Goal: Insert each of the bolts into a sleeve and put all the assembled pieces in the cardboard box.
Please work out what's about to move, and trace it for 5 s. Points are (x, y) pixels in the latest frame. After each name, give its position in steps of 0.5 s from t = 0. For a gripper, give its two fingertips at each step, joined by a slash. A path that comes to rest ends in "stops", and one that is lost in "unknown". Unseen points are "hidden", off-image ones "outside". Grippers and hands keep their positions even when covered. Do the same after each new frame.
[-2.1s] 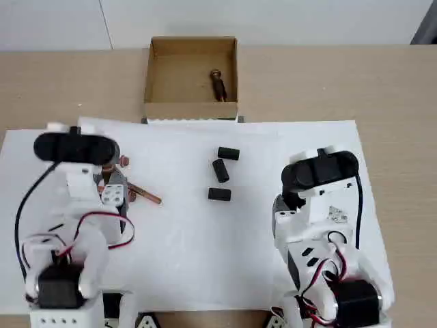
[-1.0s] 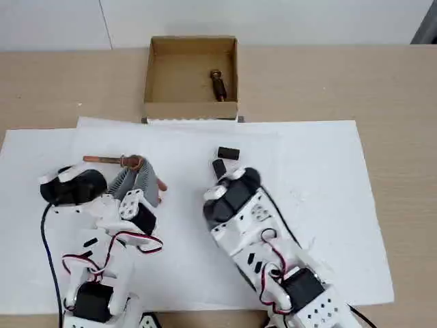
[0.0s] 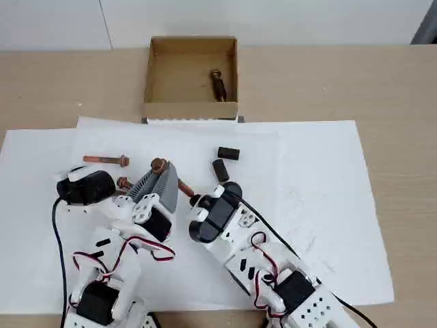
copper-coloured bolt: (175, 178) (185, 187) (195, 195) (203, 202) hidden (231, 196) (254, 189) (256, 155) (231, 95) (217, 74) hidden
black sleeve: (202, 206) (202, 205) (202, 203) (201, 202) hidden hidden hidden (266, 184) hidden hidden hidden
left gripper: (156, 168)/(171, 161) (167, 177)/(181, 173) (178, 186)/(191, 184) (183, 191)/(199, 192) (168, 181)/(201, 185) (130, 175)/(145, 175) (125, 177)/(135, 176) stops
right gripper: (195, 211)/(208, 199) (195, 211)/(208, 198) (195, 210)/(208, 198) (195, 210)/(208, 198) (196, 212)/(209, 199) (220, 199)/(235, 188) (243, 187)/(260, 181) (245, 154)/(263, 149) (223, 97)/(238, 92) (211, 79)/(225, 74) (214, 87)/(227, 79)

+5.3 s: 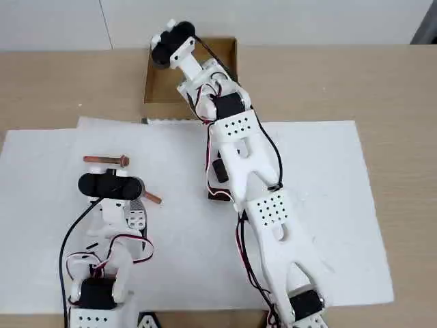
right gripper: (216, 91)/(228, 83) (216, 92)/(231, 81) (216, 90)/(234, 80) (218, 120)/(237, 111) (220, 150)/(240, 141) (220, 167)/(236, 169) (219, 177)/(226, 194) (217, 182)/(220, 203) (217, 186)/(219, 200) (227, 172)/(232, 185) (247, 178)/(256, 186)

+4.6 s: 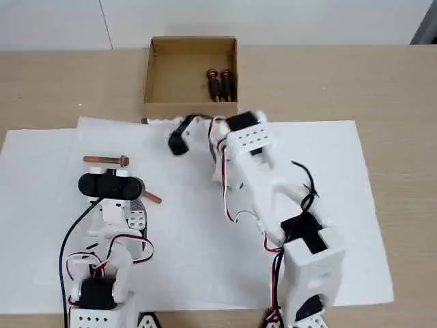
black sleeve: hidden hidden hidden (300, 202) (316, 213) (318, 216) (317, 219) (315, 222) (314, 226) stops
left gripper: (128, 179)/(137, 178) (118, 176)/(127, 175) (107, 174)/(117, 172) (100, 166)/(111, 164) (96, 149)/(111, 149) (97, 146)/(113, 151) (99, 147)/(111, 156) (100, 149)/(108, 162) (101, 150)/(106, 167) (107, 152)/(109, 165) (113, 150)/(114, 160)
right gripper: (229, 169)/(236, 182) (251, 180)/(261, 187) (273, 191)/(287, 193) (292, 202)/(308, 201) (308, 210)/(323, 213) (310, 213)/(325, 218) (308, 216)/(324, 221) (307, 219)/(323, 224) (306, 222)/(322, 227) stops

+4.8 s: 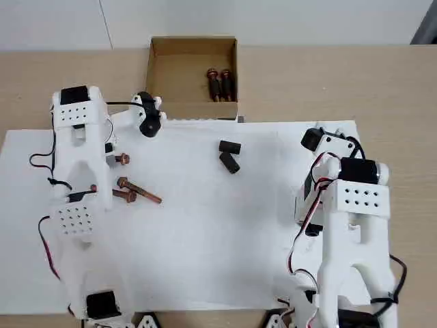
copper-coloured bolt: (106, 159) (110, 149) (120, 135) (134, 142) (146, 162) (146, 167) (147, 173) (159, 172) (175, 160) (189, 163) (194, 166)
black sleeve: (314, 226) (314, 226) hidden hidden (325, 204) (313, 200) (301, 196) hidden hidden (220, 196) (218, 198)
left gripper: (111, 154)/(113, 163) (115, 144)/(116, 154) (125, 130)/(127, 140) (138, 133)/(144, 142) (148, 148)/(157, 154) (144, 154)/(156, 157) (141, 160)/(154, 160) (149, 163)/(163, 159) (164, 152)/(178, 147) (178, 155)/(191, 150) (182, 157)/(196, 153)
right gripper: (306, 223)/(322, 228) (306, 223)/(322, 228) (310, 217)/(327, 220) (315, 209)/(332, 211) (315, 203)/(333, 203) (302, 196)/(321, 196) (289, 190)/(308, 189) (253, 185)/(271, 180) (221, 194)/(236, 185) (210, 199)/(226, 190) (208, 201)/(225, 191)

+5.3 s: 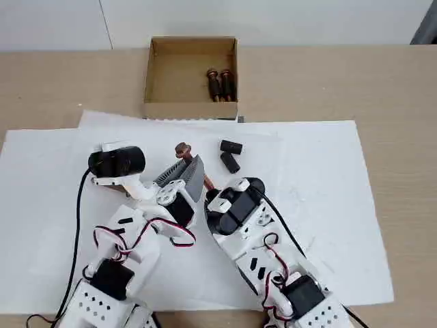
copper-coloured bolt: (197, 168) (197, 168) (199, 170) (207, 181) (218, 196) (221, 202) (227, 206) (231, 206) hidden hidden (245, 104)
black sleeve: (217, 200) (217, 200) (218, 199) (218, 198) (218, 199) (219, 199) hidden hidden hidden (262, 172) (245, 103)
left gripper: (185, 159)/(198, 154) (185, 159)/(199, 155) (187, 161)/(200, 157) (195, 171)/(208, 168) (205, 184)/(219, 182) (201, 182)/(222, 183) (175, 168)/(202, 171) (134, 163)/(148, 162) (113, 173)/(122, 172) (117, 177)/(126, 176) (117, 178)/(127, 177)
right gripper: (208, 202)/(224, 192) (208, 202)/(224, 192) (208, 201)/(225, 191) (209, 200)/(225, 191) (209, 202)/(226, 193) (211, 204)/(227, 194) (215, 205)/(231, 195) (229, 201)/(245, 192) (247, 193)/(265, 187) (250, 167)/(268, 162) (236, 105)/(252, 100)

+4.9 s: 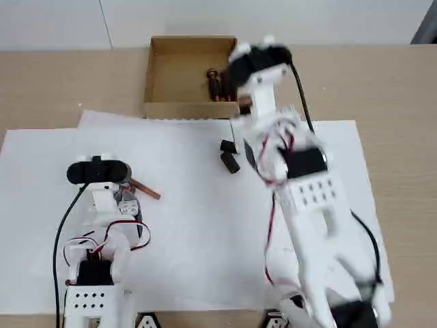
copper-coloured bolt: (251, 119) (226, 79) (214, 87) hidden hidden hidden (219, 85) hidden (217, 85) stops
black sleeve: (250, 118) (234, 74) hidden hidden hidden hidden hidden hidden (217, 85) stops
right gripper: (241, 120)/(257, 115) (219, 82)/(234, 76) (210, 93)/(223, 85) (212, 95)/(225, 86) (213, 96)/(228, 85) (215, 107)/(232, 95) (220, 134)/(238, 122) (221, 146)/(240, 137) (219, 152)/(239, 146) (219, 155)/(238, 149) (223, 154)/(237, 148)

